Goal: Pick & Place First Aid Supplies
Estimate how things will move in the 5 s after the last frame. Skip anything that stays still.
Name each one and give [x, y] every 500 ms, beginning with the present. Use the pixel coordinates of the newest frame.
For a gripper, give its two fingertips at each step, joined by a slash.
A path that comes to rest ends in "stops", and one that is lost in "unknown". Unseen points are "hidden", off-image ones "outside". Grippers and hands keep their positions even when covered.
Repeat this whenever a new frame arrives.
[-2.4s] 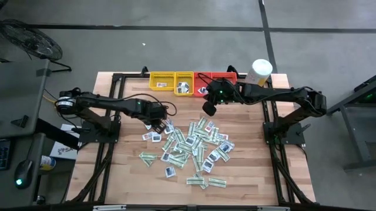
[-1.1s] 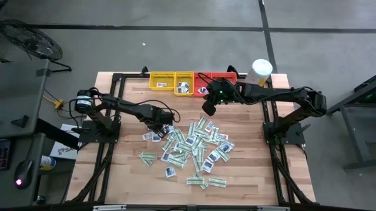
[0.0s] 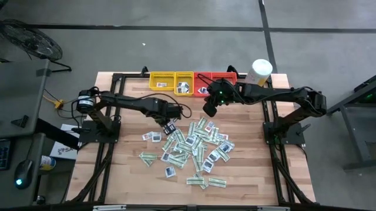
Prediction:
robot's left gripper: [165, 119]/[165, 120] [173, 108]/[173, 108] [179, 92]/[179, 92] [183, 79]/[183, 79] [184, 80]/[184, 80] [183, 80]/[185, 80] [180, 82]/[183, 83] [174, 94]/[177, 96] [166, 94]/[169, 98] [158, 107]/[161, 110] [160, 119]/[161, 122]
robot's right gripper: [204, 100]/[205, 100] [204, 102]/[204, 101] [204, 102]/[204, 101] [206, 97]/[206, 96] [208, 91]/[208, 90] [208, 90]/[209, 90] [209, 92]/[209, 92] [210, 97]/[211, 96] [212, 103]/[213, 103] [210, 110]/[211, 110] [205, 119]/[207, 115]

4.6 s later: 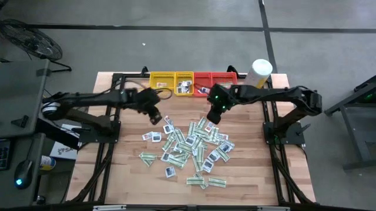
robot's left gripper: [158, 110]/[160, 113] [159, 120]/[161, 124] [156, 124]/[157, 128] [157, 125]/[158, 128] [156, 128]/[157, 132] [156, 130]/[157, 134] [154, 130]/[154, 134] [152, 123]/[153, 128] [152, 120]/[153, 125] stops
robot's right gripper: [209, 114]/[210, 113] [204, 120]/[206, 115] [203, 122]/[205, 118] [202, 123]/[204, 119] [204, 123]/[205, 121] [205, 124]/[205, 124] [210, 119]/[210, 119] [224, 93]/[224, 93] [231, 75]/[231, 75] [228, 77]/[228, 77] [223, 78]/[226, 78]

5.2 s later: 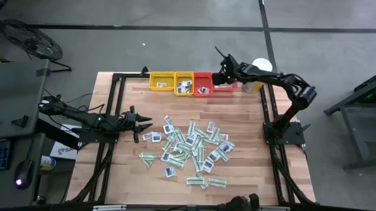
green and white bandage strip: [214, 134] [214, 134] [214, 134] [214, 134] [214, 134] [214, 134] [214, 134] [214, 134] [214, 134] [213, 133] [217, 117]
robot's right gripper: [219, 80]/[223, 79] [218, 88]/[223, 87] [214, 105]/[218, 103] [215, 119]/[217, 115] [212, 124]/[213, 120] [217, 126]/[219, 123] [219, 129]/[220, 125] [217, 132]/[218, 127] [216, 132]/[218, 128] [218, 129]/[219, 129] [222, 123]/[222, 123]

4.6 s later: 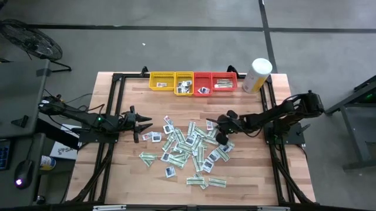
red and white packet: [210, 125] [208, 121] [207, 118] stops
green and white bandage strip: [213, 133] [218, 114] [223, 95] [225, 81] [222, 81] [222, 80] hidden hidden [224, 83] stops
robot's right gripper: [218, 129]/[219, 129] [222, 121]/[222, 121] [225, 95]/[225, 95] [227, 79]/[227, 79] [223, 77]/[223, 77] [223, 77]/[224, 77] [221, 76]/[226, 72] [212, 89]/[215, 86] [221, 122]/[223, 119] [227, 141]/[231, 138] [226, 146]/[230, 144]

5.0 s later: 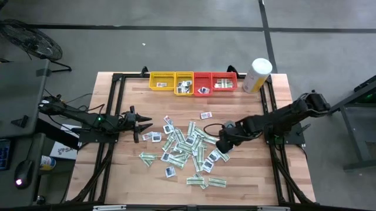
blue and white square packet: hidden hidden hidden hidden hidden hidden [216, 120] [212, 98] [207, 86] [201, 81] [203, 85]
robot's right gripper: [226, 146]/[230, 144] [227, 147]/[231, 146] [227, 148]/[231, 147] [224, 149]/[228, 148] [226, 149]/[227, 149] [223, 144]/[223, 144] [217, 119]/[217, 119] [216, 95]/[216, 95] [209, 85]/[209, 85] [203, 79]/[203, 79] [204, 83]/[204, 83]

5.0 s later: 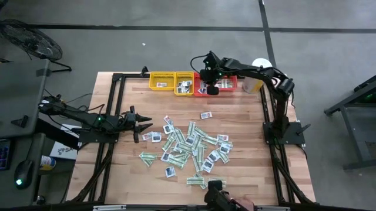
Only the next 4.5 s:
robot's right gripper: [204, 83]/[204, 83] [204, 84]/[205, 81] [205, 94]/[209, 91] [202, 109]/[207, 106] [199, 114]/[204, 111] [199, 115]/[205, 111] [200, 118]/[207, 115] [204, 118]/[207, 117] [205, 117]/[205, 117] [193, 116]/[193, 116]

